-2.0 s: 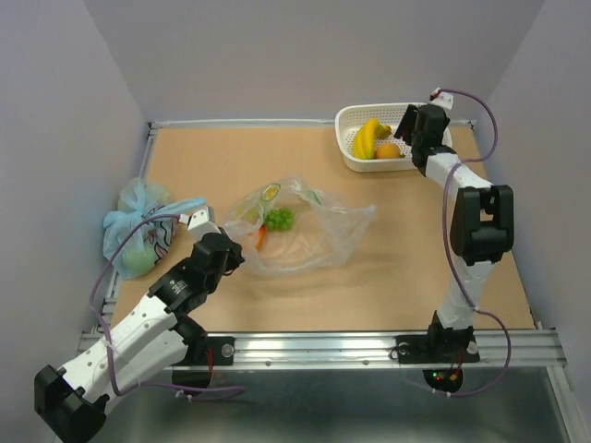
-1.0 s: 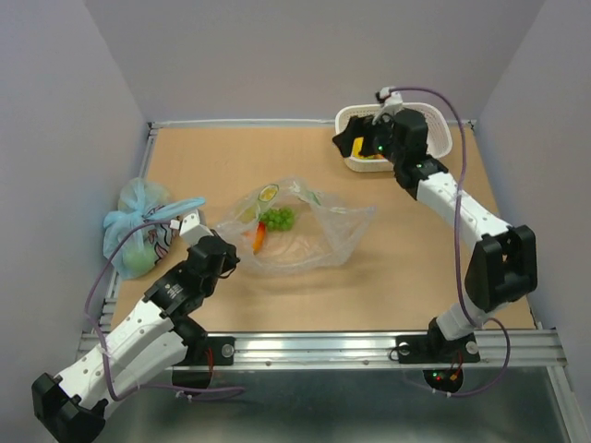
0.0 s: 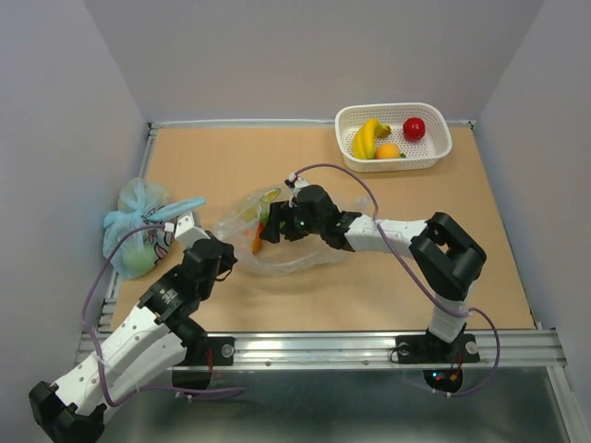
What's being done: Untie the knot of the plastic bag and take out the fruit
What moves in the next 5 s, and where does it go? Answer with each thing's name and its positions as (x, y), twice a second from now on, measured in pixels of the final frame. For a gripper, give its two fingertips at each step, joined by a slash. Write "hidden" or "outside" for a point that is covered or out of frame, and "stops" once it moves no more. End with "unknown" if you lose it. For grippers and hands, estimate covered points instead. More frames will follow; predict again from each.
red-orange mango: (258, 238) (259, 238) (260, 234) hidden (270, 221) (327, 181) (391, 134) (399, 140) stops
yellow starfruit: (250, 212) (246, 209) (240, 208) (236, 210) stops
robot's right gripper: (259, 236)/(278, 232) (249, 238)/(268, 239) (241, 232)/(255, 233) (249, 231)/(258, 231) (266, 216)/(276, 213) (310, 145)/(322, 143) (400, 118)/(411, 124) (395, 111)/(419, 122) (292, 154)/(314, 136) (270, 229)/(285, 216) (272, 223)/(288, 220)

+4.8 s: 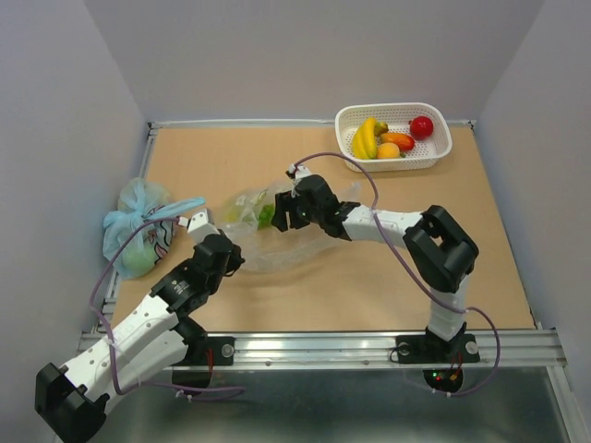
clear printed plastic bag: (282, 227) (281, 226) (279, 223) (284, 225) (289, 219) (293, 212) (294, 210) (292, 211) (291, 211) (289, 212) (285, 214)
red-orange mango: (397, 142) (397, 142) (397, 142) (397, 142) (397, 142) (397, 142) (398, 143) (399, 145) hidden hidden (408, 148)
green grapes: (268, 216) (269, 215) (268, 213) (277, 209) (316, 165) (355, 120) (383, 105) (384, 124) hidden hidden (389, 139)
yellow starfruit: (236, 213) (235, 211) (231, 210) (235, 213) (238, 208) (241, 202) (242, 199) (242, 197) (241, 197) hidden hidden
robot's left gripper: (238, 247)/(238, 247) (242, 249)/(242, 249) (243, 250)/(243, 250) (240, 248)/(240, 248) (243, 235)/(243, 235) (238, 224)/(238, 224) (236, 213)/(236, 213) (232, 220)/(232, 220) (214, 232)/(239, 222) (207, 217)/(240, 209) (210, 217)/(242, 215)
robot's right gripper: (271, 222)/(288, 216) (266, 218)/(282, 215) (268, 212)/(268, 212) (279, 208)/(279, 208) (289, 188)/(289, 188) (320, 126)/(320, 126) (400, 96)/(400, 96) (389, 118)/(413, 127) (343, 130)/(371, 127) (305, 181)/(328, 168) (301, 199)/(320, 183)

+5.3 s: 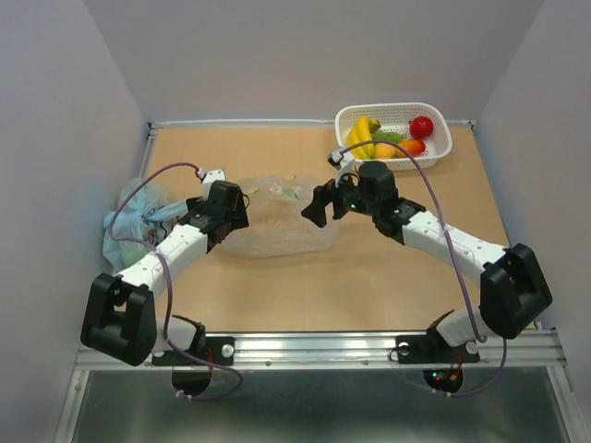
clear printed plastic bag: (279, 216) (277, 215) (274, 214) (271, 215) (268, 209) (275, 198) (291, 211) (293, 226) (289, 225) (287, 221) (286, 217)
yellow starfruit: hidden hidden (232, 196) (230, 197) (231, 195) (254, 198) (276, 205) (275, 208) (274, 210) (264, 208) (249, 205)
robot's left gripper: (207, 224)/(237, 218) (200, 221)/(231, 213) (196, 226)/(226, 214) (200, 241)/(223, 223) (215, 223)/(215, 223) (246, 189)/(246, 189) (249, 232)/(249, 232) (243, 242)/(243, 242) (239, 243)/(239, 243) (240, 242)/(240, 242) (248, 242)/(248, 242)
robot's right gripper: (301, 213)/(320, 197) (301, 220)/(319, 203) (301, 220)/(319, 204) (304, 225)/(322, 208) (306, 225)/(324, 208) (305, 226)/(323, 209) (300, 219)/(317, 203) (285, 210)/(298, 195) (280, 231)/(289, 218) (269, 226)/(281, 204) (255, 218)/(261, 206)

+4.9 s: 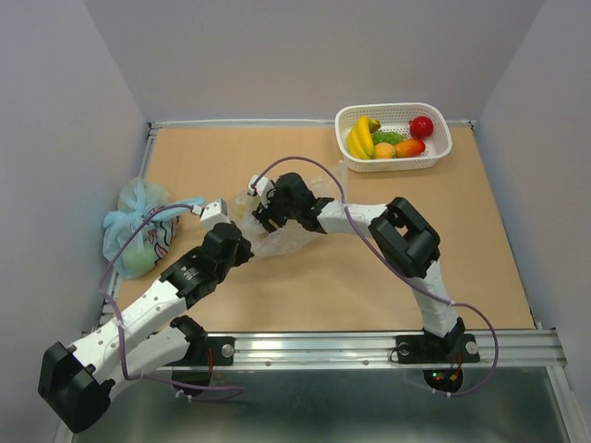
yellow starfruit: (248, 205) (254, 204) (255, 201) (272, 201) (286, 202) (282, 205) (278, 208) (279, 208) (281, 208) (287, 196) (316, 163)
robot's left gripper: (248, 243)/(248, 243) (240, 240)/(240, 240) (228, 226)/(228, 226) (253, 181)/(253, 181) (248, 235)/(248, 235) (248, 252)/(248, 252) (251, 251)/(251, 251) (252, 251)/(252, 251) (241, 245)/(241, 245) (234, 233)/(234, 233) (234, 230)/(234, 230)
robot's right gripper: (258, 225)/(267, 206) (269, 229)/(269, 229) (278, 221)/(278, 221) (279, 236)/(296, 223) (283, 234)/(302, 218) (277, 221)/(298, 205) (284, 221)/(300, 198) (291, 200)/(293, 196) (297, 212)/(297, 212) (292, 217)/(292, 217) (331, 151)/(331, 151)

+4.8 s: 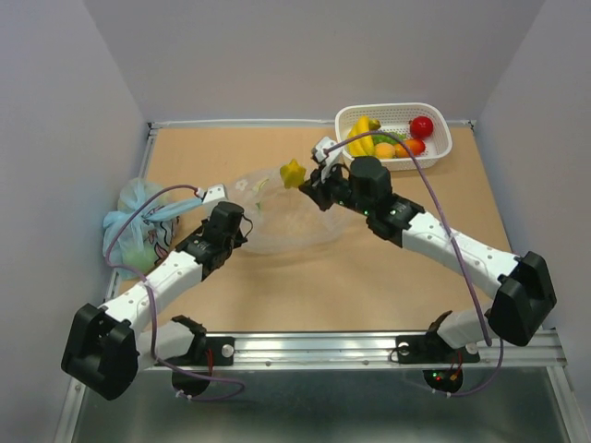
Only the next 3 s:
clear printed plastic bag: (290, 211) (291, 211) (302, 223) (329, 255) (347, 279) stops
yellow starfruit: (293, 174) (363, 142) (398, 126) (401, 126) stops
robot's left gripper: (234, 232)/(234, 232) (234, 228)/(234, 228) (241, 235)/(241, 235) (272, 254)/(272, 254) (258, 254)/(283, 261) (182, 225)/(210, 216) (154, 238)/(180, 223)
robot's right gripper: (301, 184)/(301, 184) (388, 128)/(388, 128) (385, 124)/(412, 128) (414, 99)/(447, 106) (456, 141)/(494, 147) (485, 197)/(526, 201) (494, 232)/(536, 235)

